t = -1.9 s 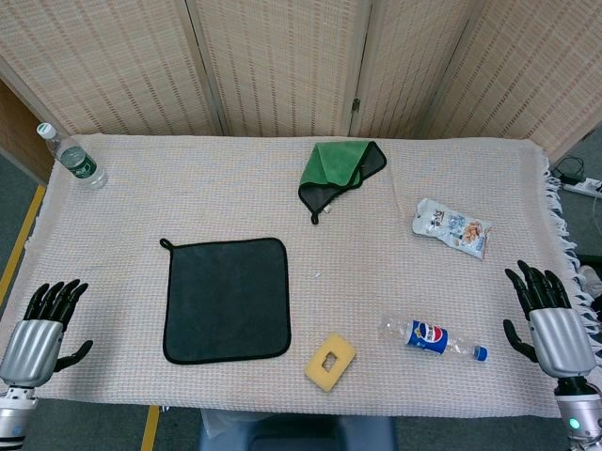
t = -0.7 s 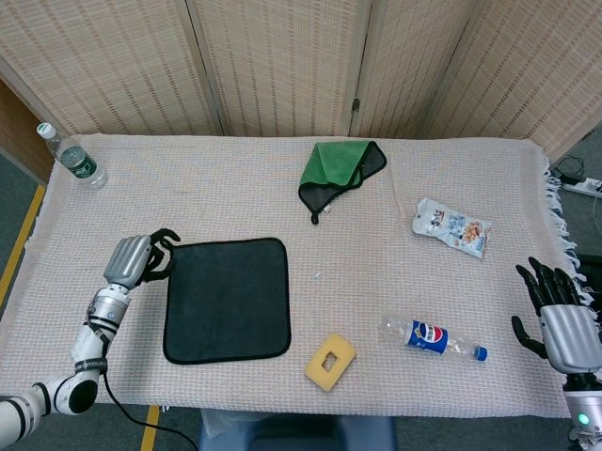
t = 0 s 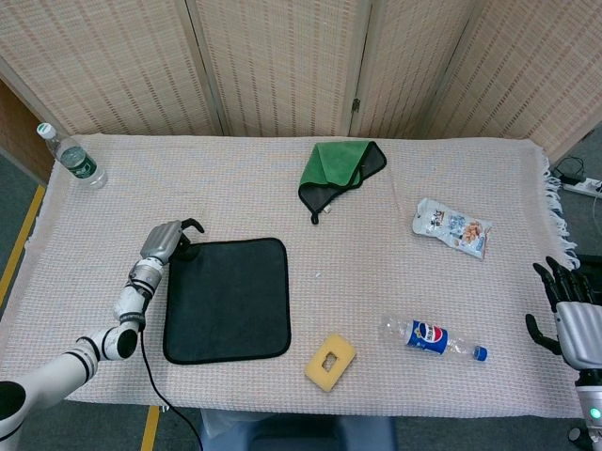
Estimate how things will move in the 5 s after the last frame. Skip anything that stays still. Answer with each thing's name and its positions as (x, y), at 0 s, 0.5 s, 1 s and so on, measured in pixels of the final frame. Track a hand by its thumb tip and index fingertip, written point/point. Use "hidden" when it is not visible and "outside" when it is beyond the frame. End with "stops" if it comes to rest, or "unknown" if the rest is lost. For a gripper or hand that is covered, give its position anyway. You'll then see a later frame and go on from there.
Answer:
dark grey and yellow cloth: (227, 301) (227, 301) (227, 301) (227, 301) (229, 304) (231, 315) (232, 322) (231, 326) stops
left robot hand: (198, 248)/(203, 232) (209, 248)/(214, 240) (214, 250)/(216, 244) (213, 249)/(213, 244) (225, 262)/(226, 256) (225, 295)/(226, 289) (224, 319)/(226, 313) (219, 332)/(222, 327) (221, 340)/(224, 334) (218, 343)/(227, 334) (212, 338)/(224, 309)
right robot hand: (528, 315)/(534, 264) (535, 319)/(542, 268) (535, 321)/(541, 270) (533, 323)/(540, 272) (525, 327)/(529, 274) (516, 336)/(517, 283) (510, 343)/(510, 290) (507, 344)/(505, 292) (504, 344)/(502, 291) (502, 345)/(499, 292) (500, 344)/(496, 292)

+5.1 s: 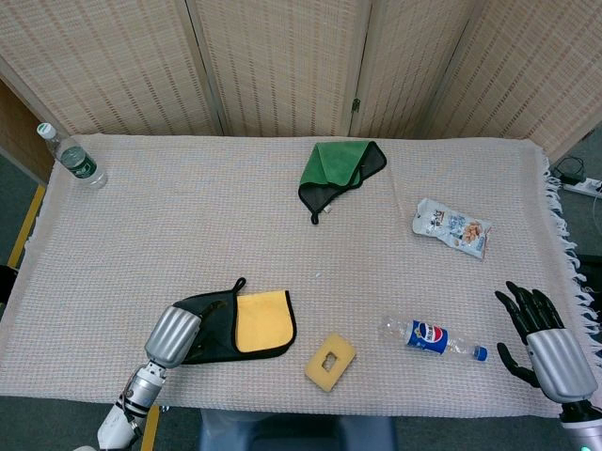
left robot hand: (211, 336)/(224, 303) (206, 304)/(223, 284) (213, 292)/(225, 277) (220, 295)/(227, 281) (219, 299)/(225, 289) (218, 299)/(222, 291) (210, 302)/(213, 295) (194, 318)/(198, 312) (181, 334)/(185, 326) (169, 341)/(172, 332) (168, 350)/(176, 334)
right robot hand: (499, 344)/(496, 292) (501, 341)/(498, 289) (504, 338)/(502, 286) (507, 337)/(506, 285) (508, 337)/(507, 286) (508, 337)/(507, 286) (506, 339)/(505, 287) (502, 341)/(501, 289) (499, 343)/(496, 291) stops

